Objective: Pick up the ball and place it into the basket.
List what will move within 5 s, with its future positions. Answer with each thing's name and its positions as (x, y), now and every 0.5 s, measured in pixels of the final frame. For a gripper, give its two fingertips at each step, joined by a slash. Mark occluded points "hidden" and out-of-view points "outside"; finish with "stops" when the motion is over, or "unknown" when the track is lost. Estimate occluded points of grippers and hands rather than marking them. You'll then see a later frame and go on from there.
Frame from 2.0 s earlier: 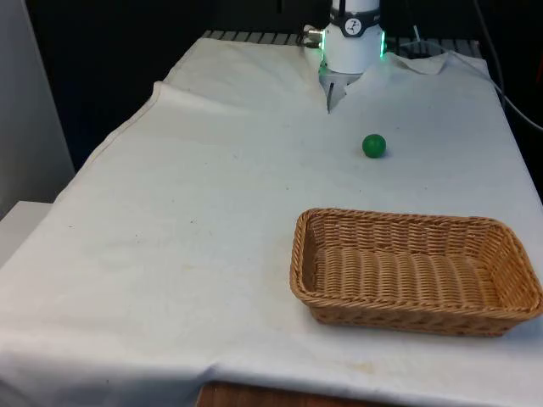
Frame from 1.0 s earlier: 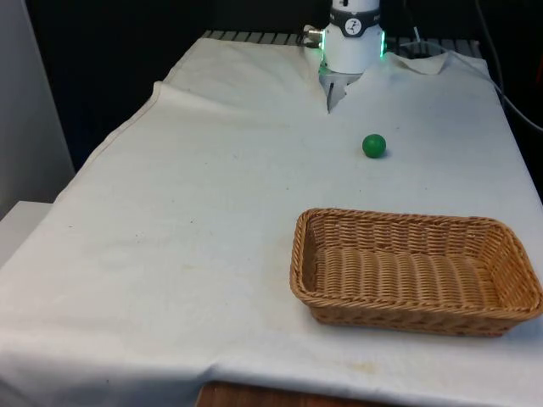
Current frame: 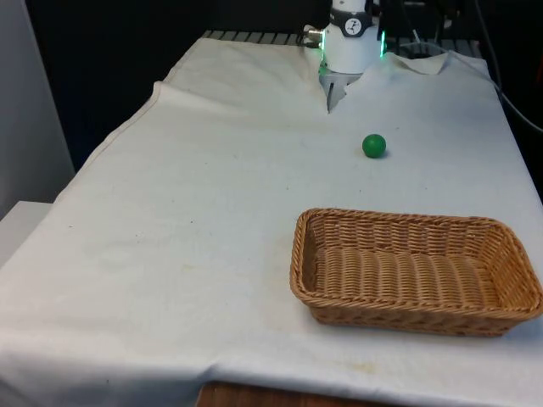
green ball: (374, 146) (374, 146) (374, 146) (374, 146) (374, 146) (371, 146) (368, 143) (373, 128) (380, 105) (384, 84) (388, 62)
black two-finger gripper: (378, 39)/(436, 42) (383, 69)/(439, 72) (372, 93)/(427, 97) (351, 118)/(403, 122) (342, 137)/(392, 142) (346, 147)/(387, 151) (353, 148)/(381, 151) (358, 135)/(386, 138) (364, 112)/(394, 114) (367, 91)/(400, 93) (371, 70)/(405, 72)

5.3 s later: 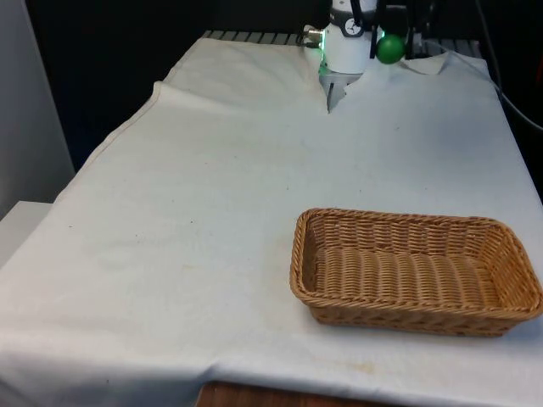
green ball: (390, 49) (397, 54) (400, 73) (396, 107) (386, 149) (387, 195) (399, 236) (393, 239) (387, 243) (381, 247) (380, 247)
black two-finger gripper: (372, 58)/(408, 59) (378, 63)/(417, 64) (379, 82)/(420, 84) (374, 115)/(416, 119) (364, 159)/(406, 162) (366, 204)/(406, 209) (378, 243)/(417, 248) (376, 235)/(426, 239) (373, 226)/(434, 231) (370, 217)/(443, 222) (372, 174)/(448, 176)

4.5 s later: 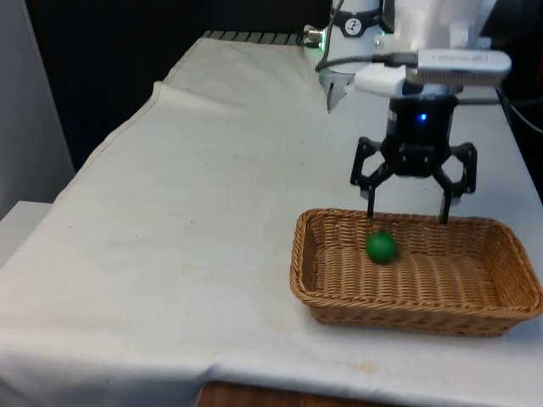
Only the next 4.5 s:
black two-finger gripper: (370, 217)/(443, 222) (372, 174)/(448, 176) (375, 131)/(452, 131) (379, 92)/(456, 89) (380, 61)/(455, 57) (381, 37)/(453, 33) (379, 30)/(446, 27) (370, 31)/(432, 31) (360, 24)/(422, 28) (356, 17)/(419, 24)

